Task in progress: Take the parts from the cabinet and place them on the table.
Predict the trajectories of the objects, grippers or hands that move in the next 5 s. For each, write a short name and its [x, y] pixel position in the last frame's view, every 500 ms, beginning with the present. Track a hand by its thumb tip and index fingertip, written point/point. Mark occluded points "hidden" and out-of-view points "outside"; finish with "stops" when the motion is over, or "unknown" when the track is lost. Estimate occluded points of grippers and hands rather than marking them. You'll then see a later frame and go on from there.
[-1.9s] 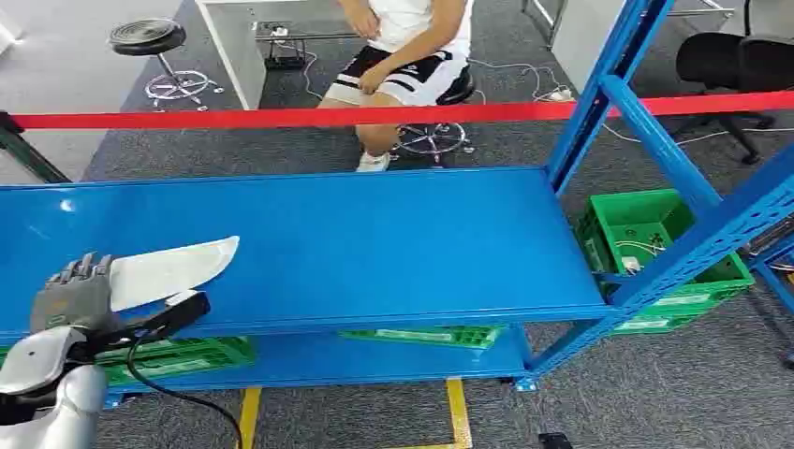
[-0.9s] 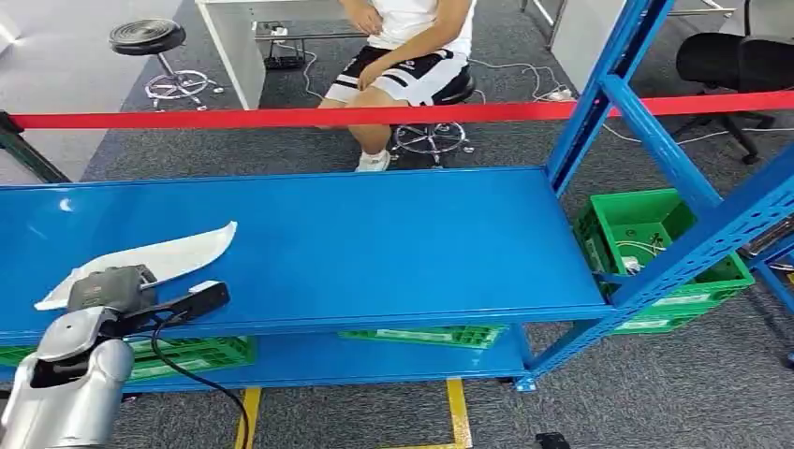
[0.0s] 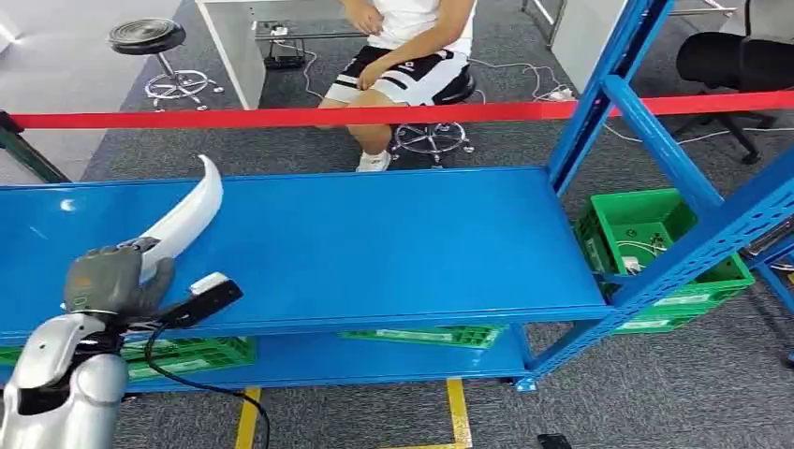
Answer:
white curved plastic part: [164, 236] [216, 237] [216, 244] [216, 252] [216, 253] [220, 254] [222, 254] [227, 252] [235, 248] [244, 244] [254, 239]
left robot hand: [167, 262]/[155, 239] [205, 283]/[205, 265] [204, 293]/[206, 277] [204, 304]/[207, 288] [203, 307]/[206, 291] [206, 308]/[208, 291] [208, 305]/[210, 291] [210, 303]/[212, 288] [218, 298]/[219, 282] [225, 294]/[226, 276] [234, 286]/[234, 269]

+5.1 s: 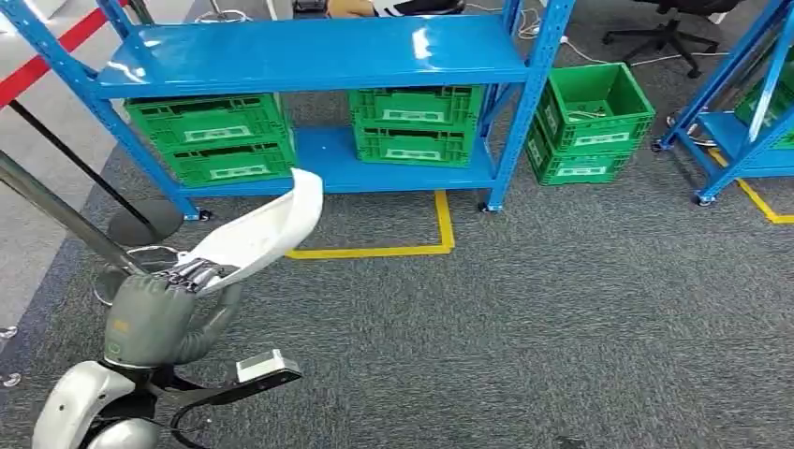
white curved plastic part: [256, 238] [278, 236] [303, 253] [310, 252] [327, 253] [348, 255] [347, 260] [344, 265] [340, 266] [332, 261] [333, 253]
left robot hand: [236, 284]/[236, 268] [254, 280]/[252, 263] [277, 296]/[267, 272] [285, 295]/[269, 270] [302, 299]/[282, 272] [323, 302]/[303, 274] [324, 305]/[304, 279] [322, 309]/[301, 283] [319, 311]/[297, 285] [313, 308]/[289, 282] [313, 299]/[289, 273]

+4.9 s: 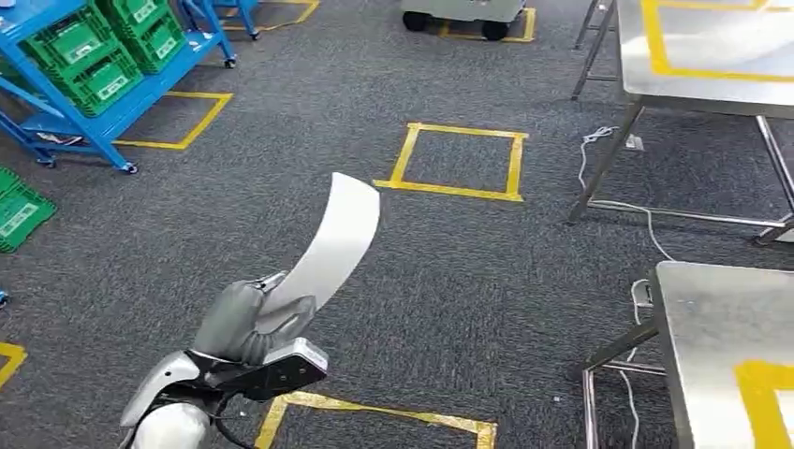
white curved plastic part: [329, 254] [347, 246] [331, 256] [299, 251] [275, 246] [263, 241] [288, 232] [324, 231] [347, 227] [354, 220] [349, 213]
left robot hand: [310, 300]/[285, 274] [324, 295]/[301, 267] [311, 304]/[288, 277] [284, 296]/[261, 270] [265, 286]/[242, 262] [258, 272]/[234, 251] [282, 265]/[260, 243] [314, 265]/[292, 243] [330, 262]/[313, 238] [334, 254]/[323, 229] [336, 243]/[328, 218]

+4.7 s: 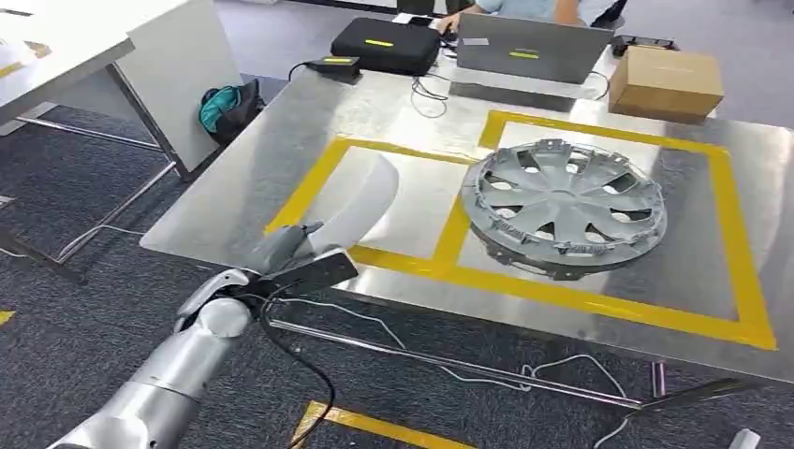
white curved plastic part: [350, 216] [349, 211] [347, 206] [353, 216] [354, 225] [352, 234] [354, 228] [381, 210] [431, 188] [504, 174] [595, 173]
left robot hand: [333, 248]/[321, 223] [338, 239]/[333, 215] [344, 231]/[345, 206] [355, 236]/[365, 203] [371, 248]/[372, 202] [391, 263]/[369, 201] [215, 280]/[197, 229] outside outside outside outside

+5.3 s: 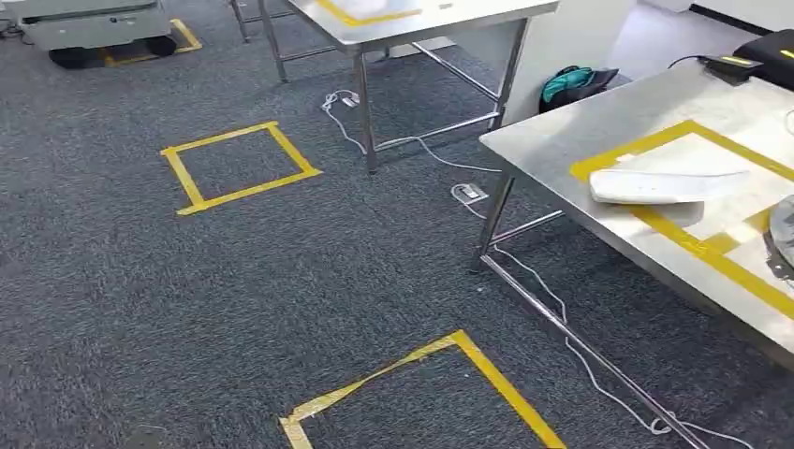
white curved plastic part: [663, 187] [742, 217] [784, 233] hidden hidden hidden hidden hidden hidden hidden hidden

